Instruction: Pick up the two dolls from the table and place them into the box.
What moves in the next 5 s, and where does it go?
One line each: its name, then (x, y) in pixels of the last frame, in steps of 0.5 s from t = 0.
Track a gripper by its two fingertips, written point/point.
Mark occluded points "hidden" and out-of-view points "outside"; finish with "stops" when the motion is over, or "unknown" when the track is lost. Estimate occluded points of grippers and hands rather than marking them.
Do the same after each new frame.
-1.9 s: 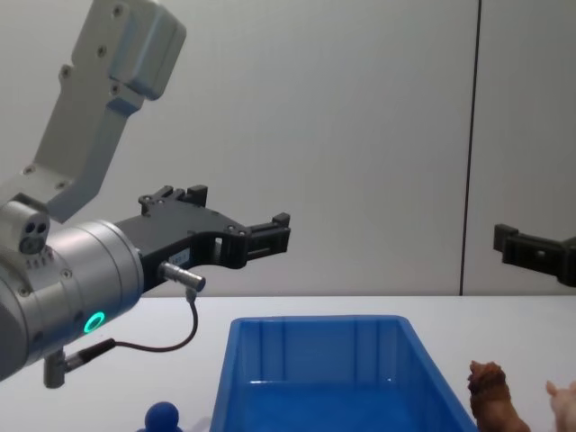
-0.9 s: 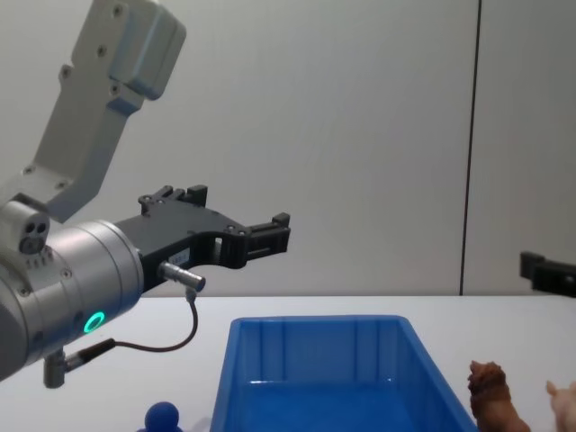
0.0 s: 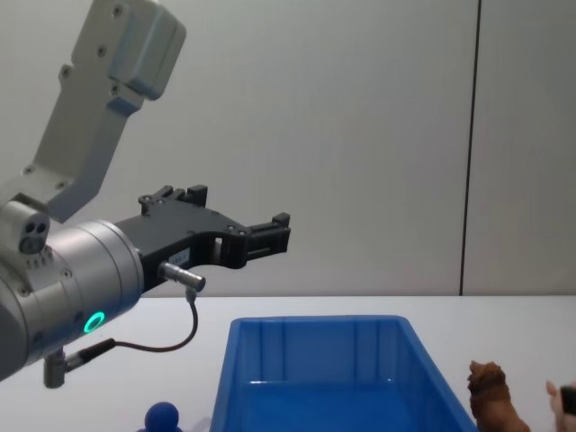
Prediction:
pink toy pig: (566, 409) (563, 408) (561, 406) (551, 360) (520, 310) (419, 360) (359, 390) hidden hidden hidden hidden
right gripper: (565, 400)/(574, 378) (563, 413)/(574, 396) (561, 427)/(574, 413) (546, 382)/(569, 370) (507, 312)/(542, 301) (410, 298)/(452, 287) (349, 293)/(404, 280) (376, 305)/(445, 289) (435, 337)/(507, 319) (470, 396)/(544, 376) (484, 415)/(548, 398)

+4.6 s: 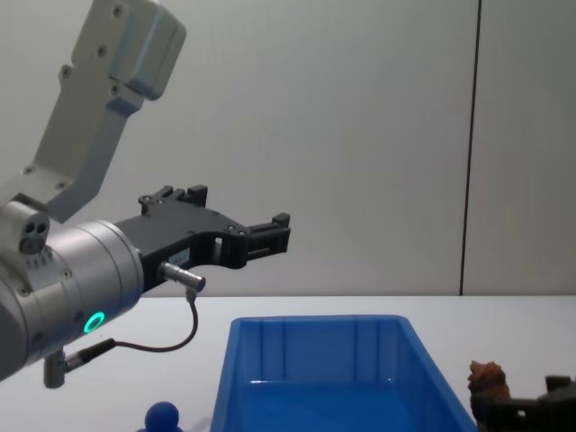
brown toy lion: (495, 402) (496, 401) (496, 399) (496, 367) (481, 330) (447, 354) (413, 378) (392, 392) stops
left gripper: (200, 196)/(283, 229) (200, 196)/(283, 229) (200, 196)/(283, 229) (200, 196)/(283, 229) (200, 196)/(283, 229) (200, 196)/(283, 229) (200, 196)/(283, 229) (198, 197)/(281, 230) (195, 199)/(279, 232) (165, 235)/(247, 271) (129, 281)/(208, 320)
right gripper: (477, 408)/(552, 388) (486, 417)/(547, 401) (494, 426)/(541, 414) (496, 396)/(534, 385) (474, 337)/(514, 325) (432, 326)/(482, 313) (390, 314)/(449, 301) (389, 309)/(454, 293) (447, 312)/(514, 291) (463, 312)/(531, 290) (470, 312)/(538, 289)

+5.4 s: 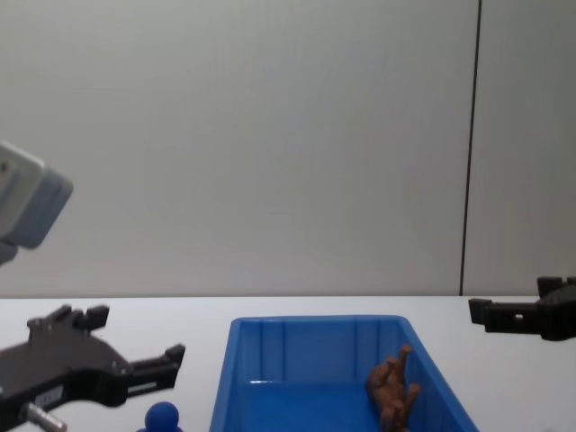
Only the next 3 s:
blue round-headed doll: (161, 422) (161, 422) (161, 422) (164, 420) (192, 385) (236, 328) (272, 283)
left gripper: (100, 317)/(176, 359) (110, 358)/(185, 389) (120, 399)/(194, 420) (136, 418)/(193, 430) (171, 374)/(220, 391) (217, 299)/(269, 323) (254, 239)/(308, 268)

